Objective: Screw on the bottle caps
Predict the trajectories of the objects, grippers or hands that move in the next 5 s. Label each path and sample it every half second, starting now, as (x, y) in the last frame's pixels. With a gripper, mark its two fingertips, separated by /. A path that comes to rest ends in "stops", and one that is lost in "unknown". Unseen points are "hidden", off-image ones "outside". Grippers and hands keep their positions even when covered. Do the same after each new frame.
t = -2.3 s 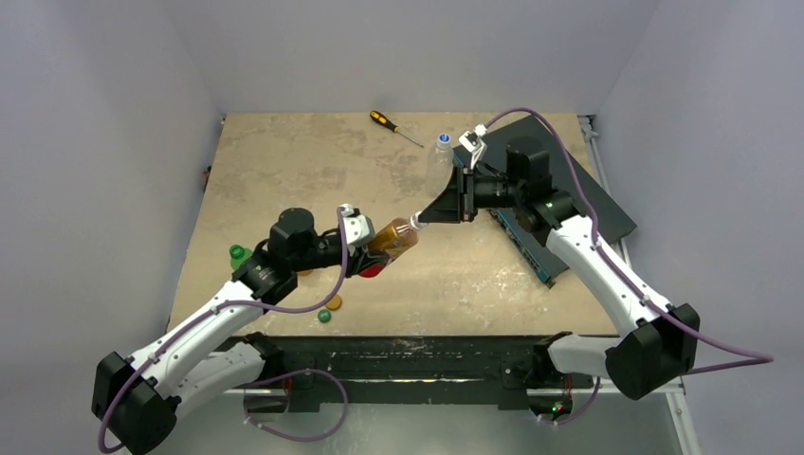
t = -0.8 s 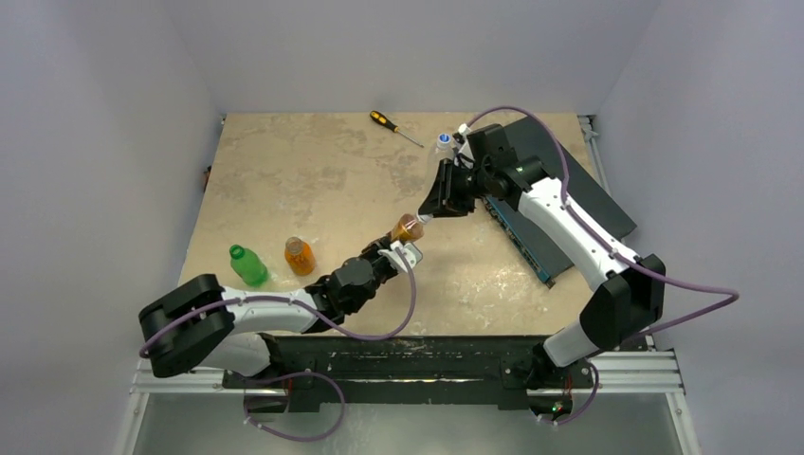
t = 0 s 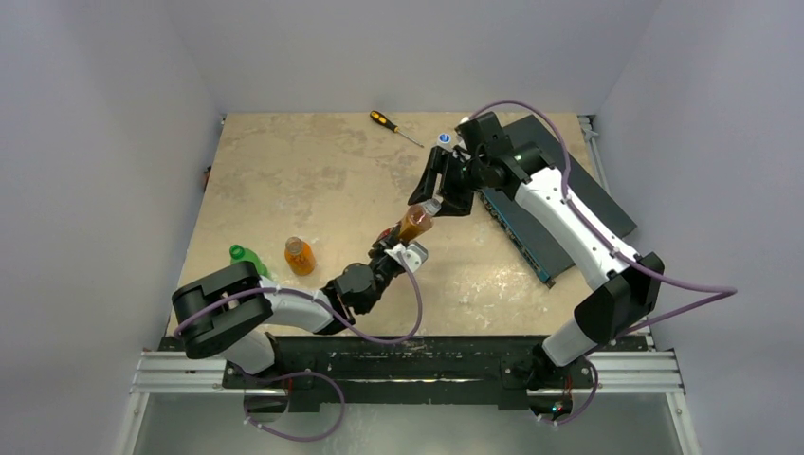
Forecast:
amber bottle with red label: (408, 226) (413, 235) (410, 261) (407, 286) (407, 287) (407, 281) (406, 265) (407, 239) (408, 238) (409, 238) (410, 256)
white bottle cap: (433, 204) (428, 210) (424, 233) (420, 256) (419, 259) (419, 253) (420, 239) (422, 218) (422, 215) (422, 212) (418, 227)
robot's left gripper: (403, 226)/(410, 232) (410, 232)/(416, 239) (412, 273)/(415, 283) (409, 286)/(411, 295) (409, 287)/(411, 296) (409, 287)/(411, 296) (404, 258)/(409, 266) (398, 238)/(405, 244) (393, 233)/(401, 239) (406, 235)/(414, 241) (412, 260)/(416, 269)
robot's right gripper: (411, 201)/(434, 213) (423, 201)/(457, 206) (433, 242)/(453, 222) (423, 259)/(435, 240) (418, 260)/(427, 245) (417, 258)/(422, 250) (417, 232)/(425, 228) (417, 213)/(427, 215) (408, 207)/(421, 210) (395, 208)/(431, 215) (416, 227)/(444, 210)

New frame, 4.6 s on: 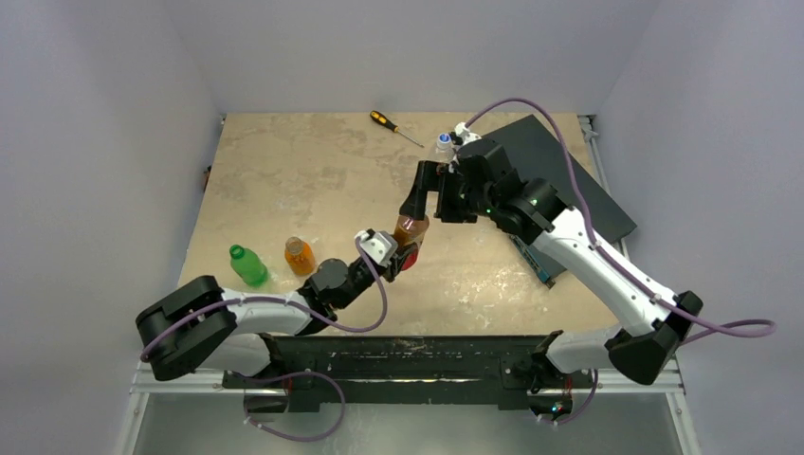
amber bottle with red label: (408, 238) (410, 262) (412, 287) (413, 289) (415, 283) (411, 243) (417, 235) (414, 258) (413, 277) (413, 282) (412, 284)
white bottle cap: (418, 210) (418, 234) (418, 257) (420, 258) (423, 253) (422, 218) (427, 203) (421, 220) (420, 237) stops
robot's left gripper: (408, 235)/(415, 242) (414, 271)/(417, 281) (417, 286)/(418, 296) (417, 288)/(418, 297) (418, 281)/(420, 290) (407, 238)/(415, 245) (413, 232)/(420, 239) (420, 261)/(423, 268) (419, 285)/(418, 291) stops
robot's right gripper: (403, 209)/(439, 211) (416, 238)/(439, 219) (416, 255)/(428, 237) (417, 258)/(426, 245) (419, 251)/(426, 243) (416, 208)/(428, 208) (400, 200)/(437, 205) (428, 209)/(458, 197) (417, 236)/(431, 217) (411, 232)/(424, 218) (407, 239)/(415, 230)

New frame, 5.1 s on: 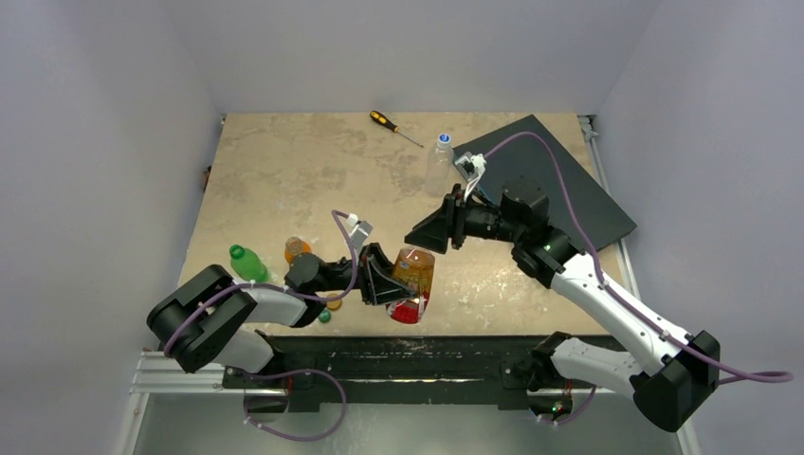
amber bottle with red label: (412, 284) (414, 269) (419, 247) (419, 234) (420, 244) (424, 254) (425, 251) (426, 248) (425, 238) (424, 222) (423, 217)
white bottle cap: (418, 243) (420, 228) hidden hidden hidden hidden hidden (432, 205) (433, 198) (435, 184) (437, 178)
robot's left gripper: (418, 286)/(417, 292) (418, 282)/(417, 289) (421, 234)/(428, 241) (417, 234)/(426, 241) (421, 248)/(425, 257) (428, 260)/(430, 270) (430, 258)/(431, 268) (431, 255)/(433, 265) (422, 221)/(428, 228) (423, 200)/(432, 207) (424, 217)/(428, 225)
robot's right gripper: (406, 236)/(414, 227) (408, 230)/(413, 226) (413, 184)/(424, 184) (400, 190)/(439, 193) (418, 200)/(438, 182) (420, 218)/(423, 195) (421, 216)/(425, 195) (422, 208)/(425, 200) (414, 172)/(424, 169) (408, 159)/(449, 161) (438, 162)/(470, 149)

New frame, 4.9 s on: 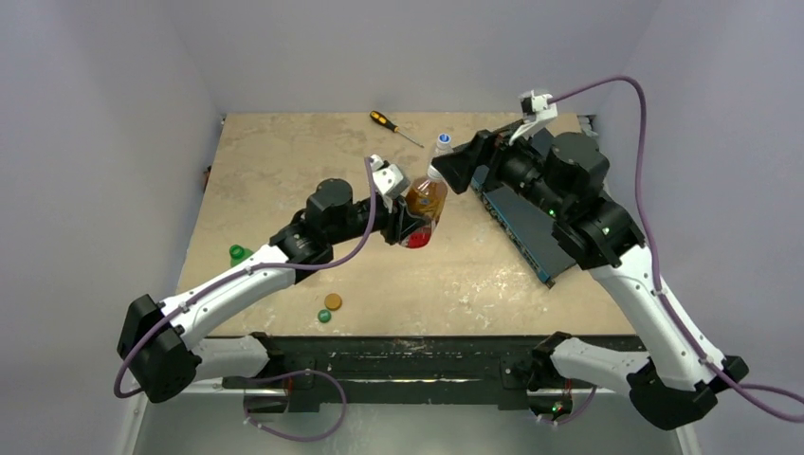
amber bottle with red label: (423, 209) (424, 243) (426, 247) (424, 235) (414, 221) (408, 209) (414, 231) (417, 243) (417, 243) (417, 241) (415, 231)
white bottle cap: (436, 172) (435, 199) (435, 203) (431, 193) hidden (413, 165) (423, 186) (426, 197) (426, 196) (425, 196) hidden
robot's left gripper: (423, 210)/(428, 218) (429, 247)/(430, 255) (432, 249)/(432, 258) (429, 238)/(431, 246) (411, 214)/(419, 220) (406, 203)/(414, 209) (422, 235)/(424, 243) (423, 243)/(424, 251) stops
robot's right gripper: (435, 157)/(470, 147) (428, 202)/(436, 180) (424, 208)/(424, 192) (417, 190)/(421, 184) (405, 163)/(418, 163) (405, 165)/(440, 161) (412, 200)/(422, 179) (413, 198)/(416, 181) (413, 197)/(418, 181) (411, 197)/(416, 185) (414, 194)/(417, 188)

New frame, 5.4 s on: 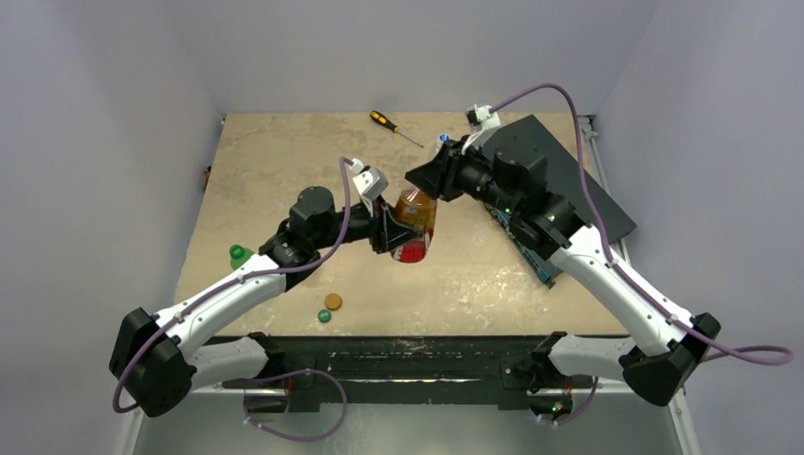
amber bottle with red label: (413, 224) (409, 212) (408, 219) (408, 232) (413, 229) (436, 214) (456, 202) stops
robot's left gripper: (416, 222)/(420, 229) (403, 206)/(412, 211) (404, 210)/(413, 217) (403, 226)/(411, 234) (402, 229)/(409, 237) (381, 209)/(412, 236) (348, 186)/(386, 204) (346, 191)/(385, 209) (348, 193)/(386, 210) (329, 199)/(370, 208) (272, 238)/(315, 228)
robot's right gripper: (407, 174)/(416, 171) (403, 159)/(416, 160) (395, 167)/(433, 164) (408, 198)/(435, 192) (415, 203)/(423, 201) (450, 191)/(461, 190) (465, 177)/(475, 177) (462, 183)/(473, 183) (457, 187)/(477, 187) (454, 188)/(483, 188) (438, 190)/(476, 188)

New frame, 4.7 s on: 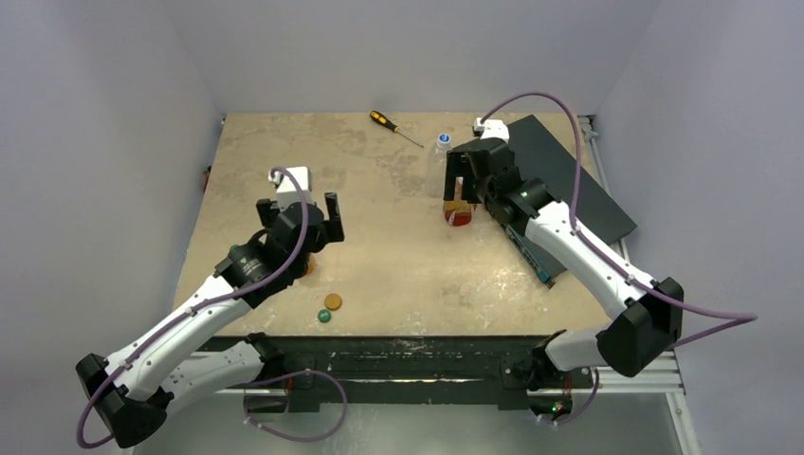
green plastic bottle: hidden (249, 265) (249, 265) (249, 265) hidden (352, 171) (376, 195) (391, 209) (391, 205) (392, 187) (387, 181)
robot's left gripper: (290, 218)/(334, 214) (256, 243)/(297, 228) (209, 245)/(247, 219) (226, 261)/(252, 240) (231, 242)/(242, 235) (313, 140)/(328, 140) (381, 183)/(390, 186) (393, 190)/(398, 195) (395, 193)/(407, 202) (394, 188)/(406, 195) (392, 184)/(403, 189)
robot's right gripper: (449, 184)/(486, 184) (419, 203)/(456, 196) (415, 205)/(452, 198) (418, 207)/(454, 199) (421, 212)/(457, 204) (413, 207)/(447, 192) (399, 227)/(427, 204) (400, 235)/(419, 216) (393, 224)/(407, 216) (390, 212)/(404, 208) (385, 209)/(398, 207)

